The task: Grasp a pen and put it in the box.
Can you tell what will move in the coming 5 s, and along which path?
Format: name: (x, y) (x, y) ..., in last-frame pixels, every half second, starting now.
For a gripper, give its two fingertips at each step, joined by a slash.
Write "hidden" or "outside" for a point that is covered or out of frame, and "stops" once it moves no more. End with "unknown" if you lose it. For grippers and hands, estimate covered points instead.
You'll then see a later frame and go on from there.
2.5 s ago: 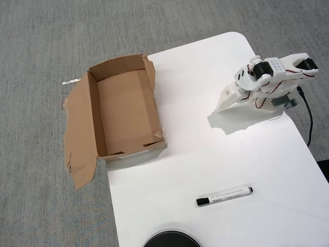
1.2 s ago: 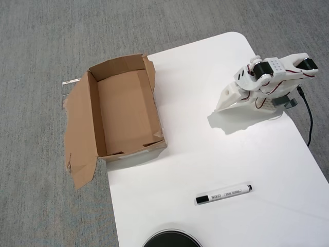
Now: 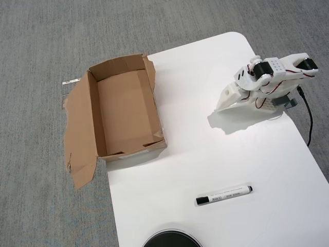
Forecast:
gripper: (219, 108)/(219, 108) (219, 108)/(219, 108) (216, 103)/(216, 103) (208, 101)/(208, 101) (193, 110)/(193, 110) (206, 138)/(206, 138) (223, 166)/(223, 166) (223, 189)/(223, 189) (234, 198)/(234, 198) (243, 201)/(243, 201) (247, 203)/(235, 187)

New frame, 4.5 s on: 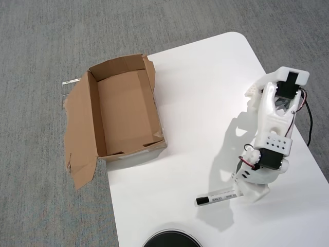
white marker pen with black cap: (224, 196) (224, 196) (224, 196) (226, 204) (228, 210) (228, 210) (228, 210) (231, 216) (236, 226) (236, 225) (213, 220)
gripper: (243, 201)/(243, 201) (247, 203)/(235, 187) (245, 207)/(233, 192) (242, 215)/(230, 200) (241, 214)/(230, 199) (241, 215)/(230, 200) (246, 216)/(234, 201) (253, 218)/(240, 203) (256, 217)/(254, 214) (257, 219)/(255, 216) (238, 221)/(235, 217)

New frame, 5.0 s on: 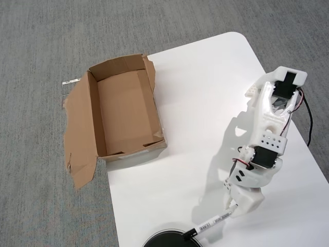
white marker pen with black cap: (213, 220) (166, 171) (126, 126) (119, 94) (146, 119) (129, 118) (122, 116) (114, 113) stops
gripper: (238, 221)/(235, 217) (181, 183)/(180, 180) (144, 130)/(144, 127) (136, 104)/(137, 102) (136, 106)/(139, 98) (136, 108)/(139, 99) (136, 110)/(139, 101) (154, 97)/(156, 89) (182, 94)/(186, 89) (198, 92)/(203, 90) (209, 100)/(214, 98)

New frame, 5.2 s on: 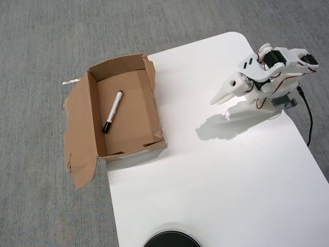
gripper: (209, 103)/(215, 103) (212, 110)/(218, 109) (215, 111)/(223, 111) (221, 110)/(221, 110) stops

